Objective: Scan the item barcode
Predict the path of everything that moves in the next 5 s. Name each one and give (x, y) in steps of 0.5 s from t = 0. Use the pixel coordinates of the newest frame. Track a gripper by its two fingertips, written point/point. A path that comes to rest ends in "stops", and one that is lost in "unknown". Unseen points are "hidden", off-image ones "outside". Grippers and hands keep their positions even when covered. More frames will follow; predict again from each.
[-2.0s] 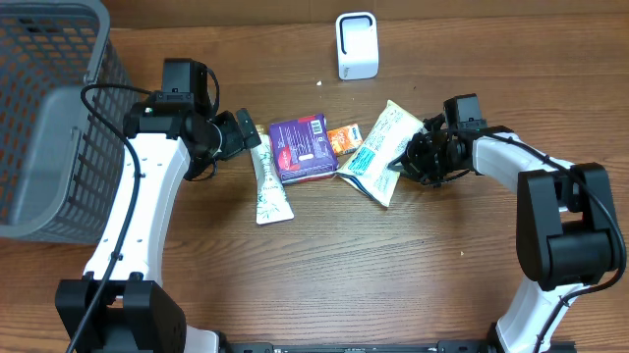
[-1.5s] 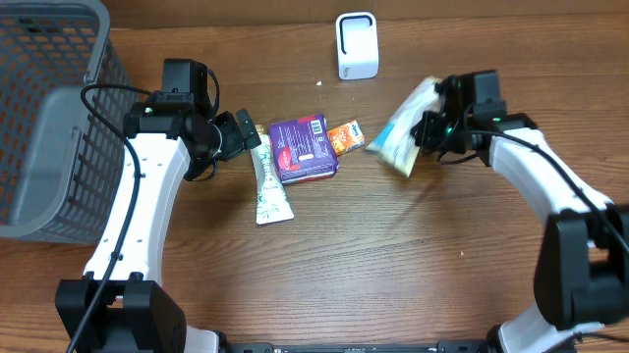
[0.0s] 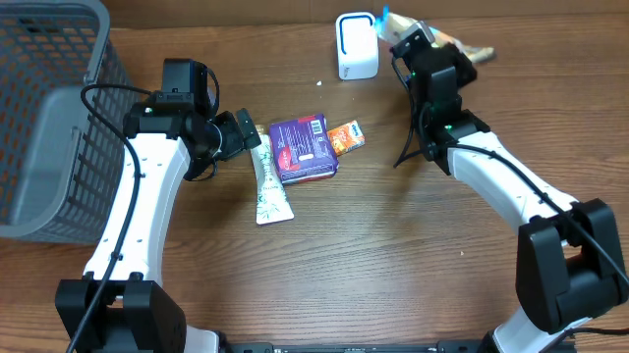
yellow and white snack bag: (432, 41) (458, 124) (447, 134) (437, 145) (431, 139) (428, 123) (425, 107) (405, 35) (350, 47) (365, 45) (498, 42)
robot's right gripper: (448, 50)/(448, 50) (461, 128)/(470, 123) (419, 168)/(438, 158) (426, 107)/(464, 95) (420, 151)/(451, 134) (432, 145)/(436, 143) (429, 122)/(429, 122) (413, 28)/(413, 28) (366, 44)/(366, 44) (380, 42)/(380, 42) (520, 30)/(520, 30)

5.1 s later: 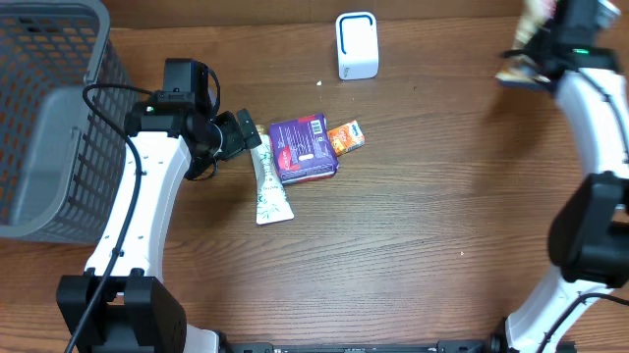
yellow and white snack bag: (531, 41) (615, 126) (619, 127) (619, 127) (619, 127) hidden hidden hidden (619, 127) stops
robot's right gripper: (560, 49)/(560, 49) outside outside (587, 34)/(611, 75) (464, 56)/(494, 86) (476, 65)/(518, 96) (456, 42)/(499, 71) (408, 84)/(451, 108) (363, 111)/(406, 126) (351, 104)/(390, 116) (351, 115)/(376, 124)

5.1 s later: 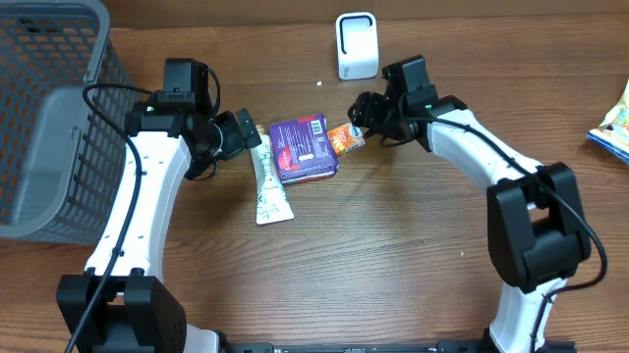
small orange packet: (345, 138) (346, 138) (351, 133) (351, 134) (351, 134) (350, 134) (350, 133) (358, 152) (365, 169) stops
robot's right gripper: (349, 112)/(373, 120) (341, 129)/(363, 135) (364, 166)/(389, 171) (343, 90)/(374, 84) (345, 129)/(374, 123) (346, 140)/(372, 132) (352, 113)/(363, 107) (358, 134)/(358, 134) (361, 171)/(400, 157) (360, 165)/(384, 157) (367, 167)/(383, 165)

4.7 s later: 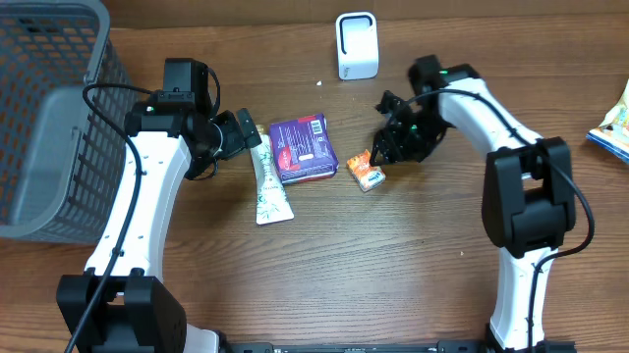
small orange packet: (366, 171) (366, 171) (364, 171) (362, 170) (379, 139) (390, 113) (381, 111) (381, 105) (390, 97) (388, 67) (367, 18)
robot's right gripper: (372, 165)/(392, 161) (363, 166)/(377, 164) (366, 169)/(378, 169) (370, 169)/(370, 169) (376, 149)/(376, 149) (400, 117)/(400, 117) (390, 115)/(390, 115) (390, 112)/(390, 112) (390, 114)/(390, 114) (408, 66)/(408, 66) (386, 22)/(386, 22)

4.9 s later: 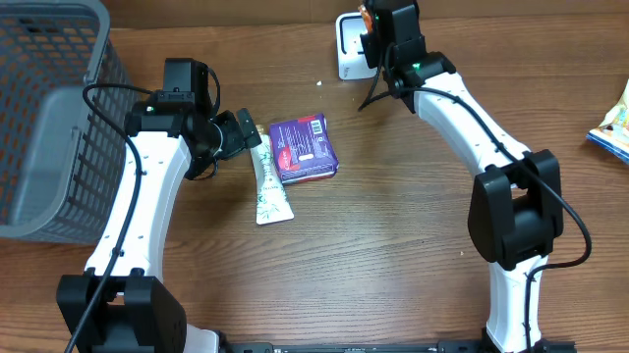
yellow and white snack bag: (619, 127) (619, 127) (619, 127) (619, 127) (621, 129) (624, 134) (627, 138) (627, 135) stops
small orange packet: (367, 18) hidden hidden hidden (513, 14) hidden hidden hidden hidden hidden hidden
robot's right gripper: (385, 25)/(385, 25) (383, 15)/(383, 15) (361, 32)/(361, 31) (385, 24)/(385, 23) (598, 74)/(598, 74) outside outside outside (620, 23)/(625, 67) (434, 59)/(467, 84) (361, 80)/(401, 91)

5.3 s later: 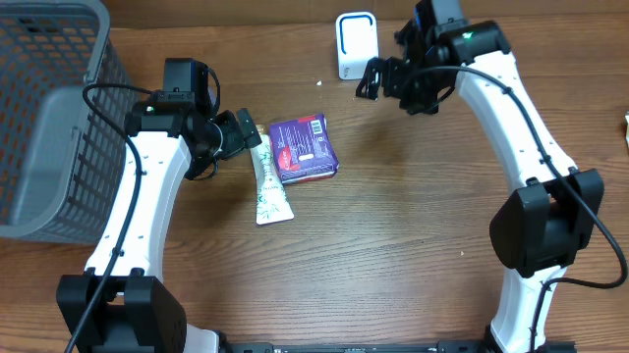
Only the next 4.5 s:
purple package: (303, 148) (303, 148) (303, 148) (303, 148) (303, 148) (303, 148) (304, 149) (324, 147) (342, 147) (342, 147)
robot's right gripper: (357, 97)/(397, 107) (327, 111)/(367, 115) (322, 119)/(361, 126) (317, 123)/(356, 129) (315, 126)/(347, 130) (315, 141)/(340, 143) (319, 151)/(326, 151) (355, 150)/(355, 150) (358, 138)/(387, 144) (393, 117)/(429, 134)

